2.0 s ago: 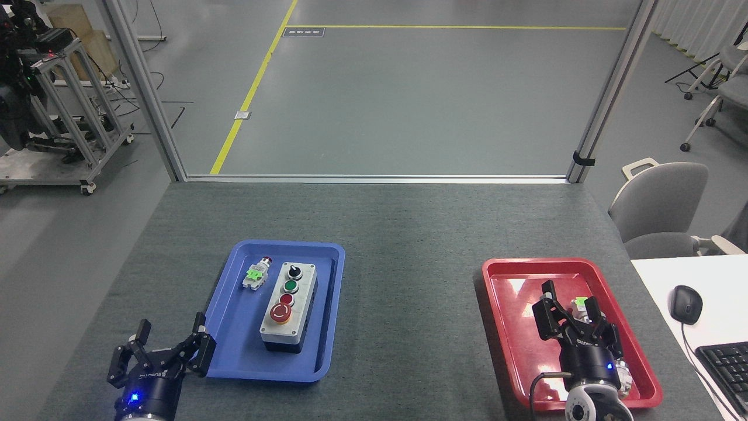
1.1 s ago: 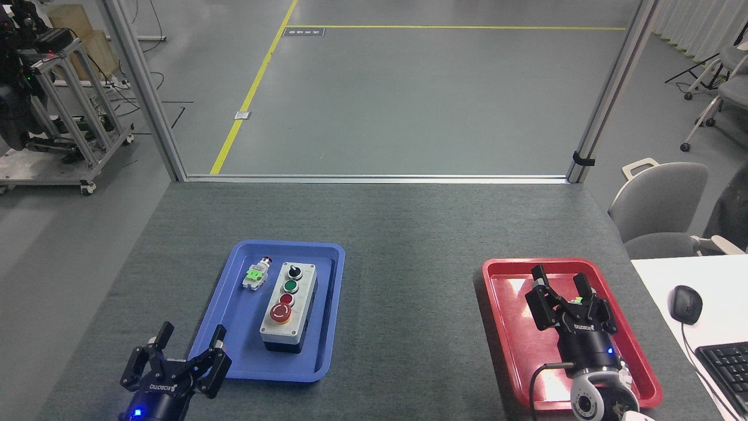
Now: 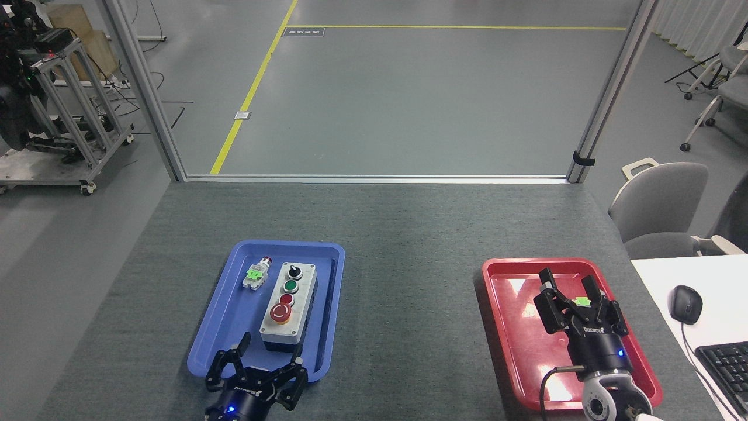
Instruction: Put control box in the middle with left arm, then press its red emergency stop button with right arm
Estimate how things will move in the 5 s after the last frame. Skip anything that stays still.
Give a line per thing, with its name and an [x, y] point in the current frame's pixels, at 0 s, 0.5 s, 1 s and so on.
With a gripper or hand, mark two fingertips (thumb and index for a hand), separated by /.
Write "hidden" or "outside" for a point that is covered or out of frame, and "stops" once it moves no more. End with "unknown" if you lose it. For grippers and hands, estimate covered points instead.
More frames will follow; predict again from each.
grey control box with buttons: [289, 306] [289, 306] [289, 306] [289, 306] [289, 306] [288, 304] [284, 297] [280, 286] [293, 260] [351, 263] [412, 286]
left robot hand: [299, 346]/[248, 334] [314, 342]/[265, 333] [302, 338]/[251, 332] [304, 338]/[255, 333] [305, 332]/[256, 325] [305, 325]/[256, 319] [301, 316]/[251, 313] [296, 306]/[245, 304] [308, 286]/[255, 284] [365, 294]/[314, 286] [421, 325]/[370, 302]
right robot hand: [545, 271]/[588, 277] [548, 267]/[590, 274] [548, 265]/[591, 272] [550, 267]/[593, 274] [551, 266]/[595, 273] [552, 267]/[595, 273] [555, 270]/[600, 276] [559, 271]/[604, 278] [565, 268]/[609, 277] [577, 272]/[621, 283] [585, 272]/[629, 282]
robot's left gripper: [252, 335]/[299, 343] [266, 333]/[310, 339] [251, 333]/[297, 336] [255, 337]/[299, 340] [258, 325]/[301, 328] [260, 316]/[302, 319] [270, 308]/[290, 309] [272, 294]/[272, 294] [283, 270]/[283, 270] [345, 273]/[345, 273] [405, 298]/[405, 298]
robot's right gripper: [585, 276]/[546, 270] [588, 272]/[549, 267] [588, 271]/[549, 266] [590, 273]/[550, 267] [591, 272]/[551, 267] [591, 273]/[551, 267] [595, 277]/[555, 271] [600, 277]/[559, 271] [604, 275]/[564, 269] [620, 283]/[579, 274] [627, 281]/[586, 272]

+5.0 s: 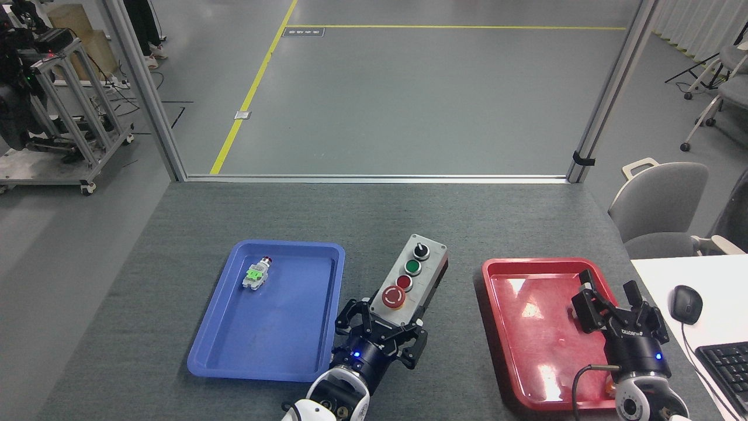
grey control box with buttons: [410, 284] [426, 304] [424, 312] [421, 315] [418, 318] [415, 322] stops
left robot hand: [420, 323]/[368, 301] [434, 343]/[383, 312] [429, 348]/[381, 318] [426, 350]/[379, 319] [423, 351]/[376, 320] [424, 354]/[378, 321] [422, 365]/[378, 324] [378, 365]/[333, 332] [292, 320]/[243, 308] [227, 282]/[175, 283] [216, 273]/[165, 281]
right robot hand: [584, 272]/[629, 283] [589, 264]/[633, 275] [598, 261]/[645, 272] [602, 265]/[649, 274] [599, 267]/[645, 275] [580, 270]/[614, 266] [530, 305]/[518, 254] [453, 338]/[429, 289] [425, 349]/[402, 305] [424, 361]/[401, 317] [425, 356]/[403, 312]
robot's left gripper: [400, 295]/[400, 295] [415, 312]/[415, 312] [412, 320]/[412, 320] [399, 316]/[421, 329] [391, 316]/[421, 334] [387, 315]/[424, 337] [380, 323]/[420, 346] [332, 331]/[374, 355] [239, 305]/[283, 315] [175, 281]/[222, 280] [164, 281]/[210, 271]
robot's right gripper: [627, 281]/[586, 272] [631, 274]/[590, 265] [641, 270]/[598, 262] [646, 273]/[602, 265] [645, 274]/[600, 268] [591, 260]/[591, 260] [513, 256]/[513, 256] [428, 297]/[428, 297] [401, 307]/[401, 307] [402, 320]/[402, 320] [403, 324]/[403, 324]

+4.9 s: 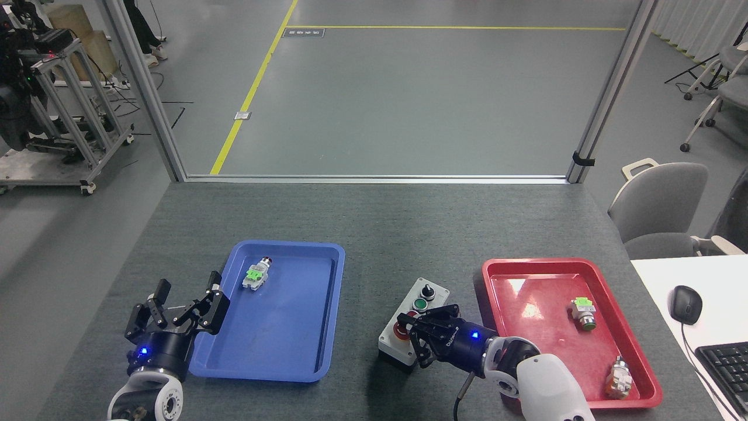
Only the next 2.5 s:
right robot hand: [423, 363]/[400, 318] [446, 315]/[442, 281] [500, 254]/[541, 253] [533, 255]/[577, 257] [540, 258]/[585, 262] [534, 271]/[584, 278]
robot's right gripper: [402, 325]/[402, 325] [456, 266]/[423, 281] [546, 255]/[508, 256] [574, 257]/[535, 255] [581, 264]/[538, 261] [582, 278]/[534, 273]

